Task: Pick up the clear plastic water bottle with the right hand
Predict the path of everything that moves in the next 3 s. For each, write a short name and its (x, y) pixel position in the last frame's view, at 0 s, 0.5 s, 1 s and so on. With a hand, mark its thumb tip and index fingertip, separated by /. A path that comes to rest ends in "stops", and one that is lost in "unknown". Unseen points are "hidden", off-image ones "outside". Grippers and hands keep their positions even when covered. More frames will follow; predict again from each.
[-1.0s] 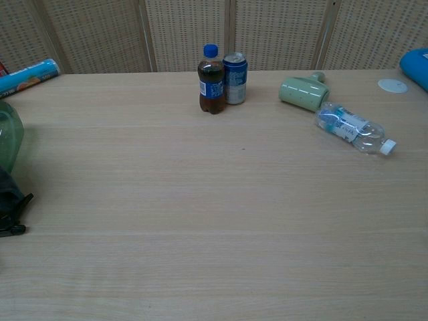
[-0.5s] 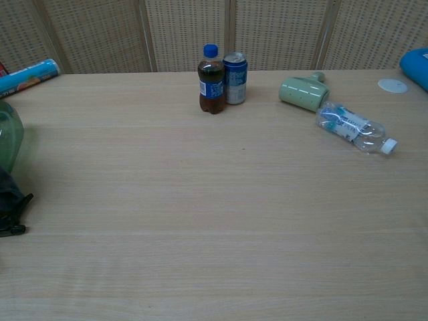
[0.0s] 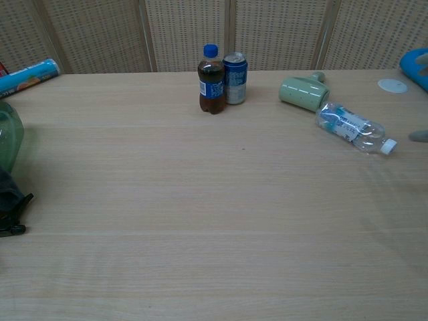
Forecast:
clear plastic water bottle: (354, 129) (354, 129) (354, 129) (353, 131) (348, 115) (356, 78) hidden
right robot hand: (409, 137)/(415, 62) (358, 140)/(370, 90) (348, 150)/(364, 108) (348, 154)/(363, 119) (344, 137)/(361, 105) (350, 104)/(372, 66) outside

